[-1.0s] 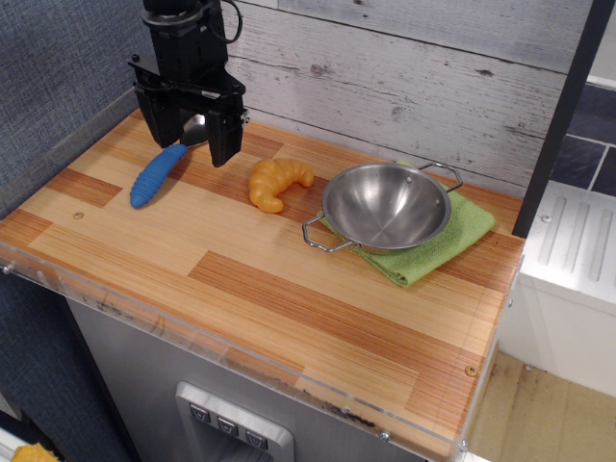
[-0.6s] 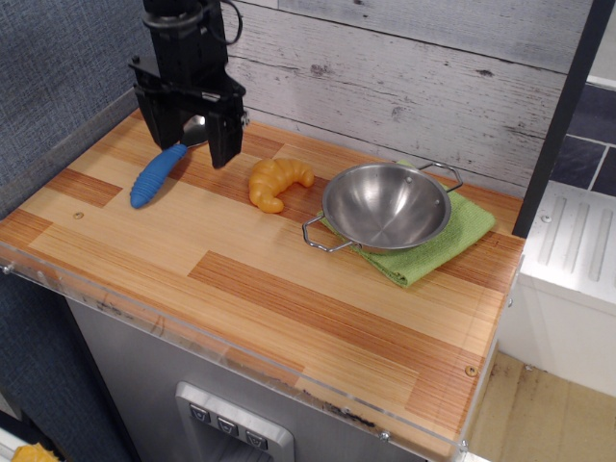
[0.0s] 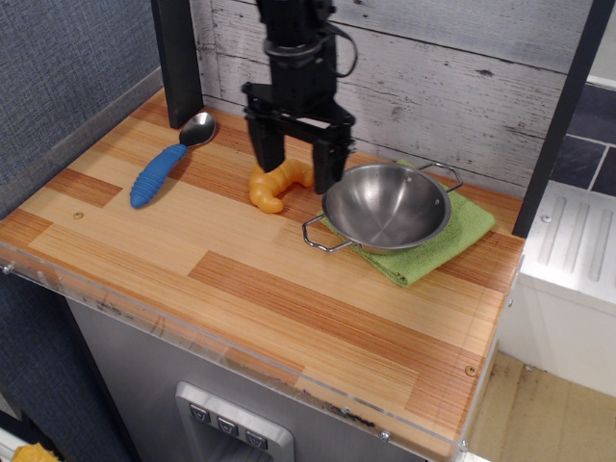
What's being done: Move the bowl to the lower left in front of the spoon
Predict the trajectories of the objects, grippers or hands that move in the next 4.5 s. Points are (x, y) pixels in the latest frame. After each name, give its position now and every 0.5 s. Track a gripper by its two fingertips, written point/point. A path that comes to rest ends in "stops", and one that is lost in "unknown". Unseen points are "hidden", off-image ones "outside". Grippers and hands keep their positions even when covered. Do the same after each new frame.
steel bowl with handles: (386, 207) (384, 205) (382, 206) (392, 217) (337, 176) (217, 169) (170, 201) (176, 220) (171, 225) (171, 225)
black robot gripper: (270, 170)/(323, 192) (307, 184)/(358, 205) (318, 201)/(352, 216) (334, 197)/(348, 204) (281, 157)/(291, 161) (160, 157)/(171, 161) (116, 192)/(126, 195) (119, 210)/(134, 215) (97, 187)/(138, 197) (96, 151)/(156, 167)

